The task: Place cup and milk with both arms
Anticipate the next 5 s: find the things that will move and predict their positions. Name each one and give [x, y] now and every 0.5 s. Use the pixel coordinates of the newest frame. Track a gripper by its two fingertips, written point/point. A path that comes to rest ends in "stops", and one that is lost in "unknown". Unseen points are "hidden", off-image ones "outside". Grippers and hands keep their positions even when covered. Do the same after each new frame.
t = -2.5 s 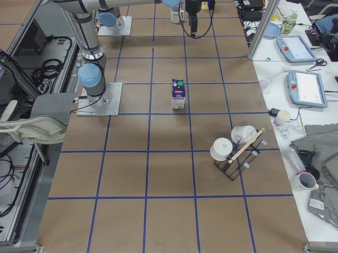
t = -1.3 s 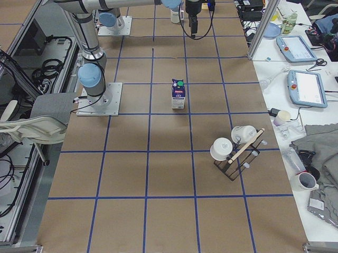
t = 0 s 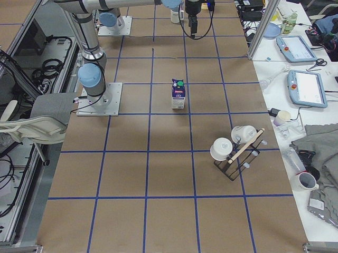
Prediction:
white cup: [175, 16] [175, 16] [175, 16] [175, 16] [175, 16] [178, 18] [181, 21] [180, 27] [173, 37] [167, 44] [165, 47]
robot's left gripper: outside outside outside/[178, 0] [176, 9]/[177, 15] [174, 15]/[175, 20] [176, 18]/[176, 19] [181, 20]/[181, 21] [182, 31]/[182, 31] [174, 41]/[174, 41] [167, 47]/[168, 48] [164, 51]/[164, 52]

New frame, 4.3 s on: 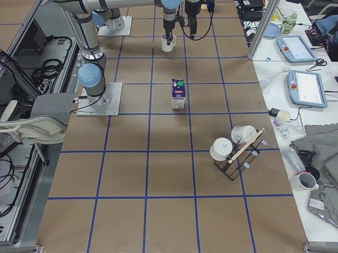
white cup: [168, 43] [166, 46] [163, 49] [162, 51] [162, 51] hidden hidden hidden hidden hidden hidden
blue and white milk carton: [178, 95] [178, 95] [178, 95] [178, 95] [178, 95] [178, 95] [178, 95] [179, 95] [180, 94] [181, 93] [178, 79]
robot's left gripper: [169, 45]/[169, 46] [165, 50]/[165, 50] [165, 50]/[166, 51] [172, 33]/[175, 38] [178, 6]/[180, 11] outside stops
robot's right gripper: [190, 28]/[192, 39] [190, 28]/[192, 39] [191, 29]/[192, 39] [191, 34]/[193, 44] [189, 53]/[190, 64] [182, 71]/[182, 82] [179, 77]/[178, 88] [178, 79]/[178, 89] [178, 82]/[178, 90] [179, 82]/[179, 87] [180, 69]/[180, 73]

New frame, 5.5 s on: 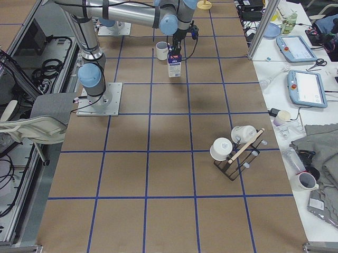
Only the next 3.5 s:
blue and white milk carton: [174, 63] [167, 56] [163, 54] stops
robot's right gripper: [173, 50]/[173, 55] [165, 42]/[165, 46] [163, 44]/[163, 47] [162, 44]/[162, 49] [169, 38]/[168, 47] [178, 23]/[177, 30] [182, 23]/[183, 31] [185, 22]/[187, 32]

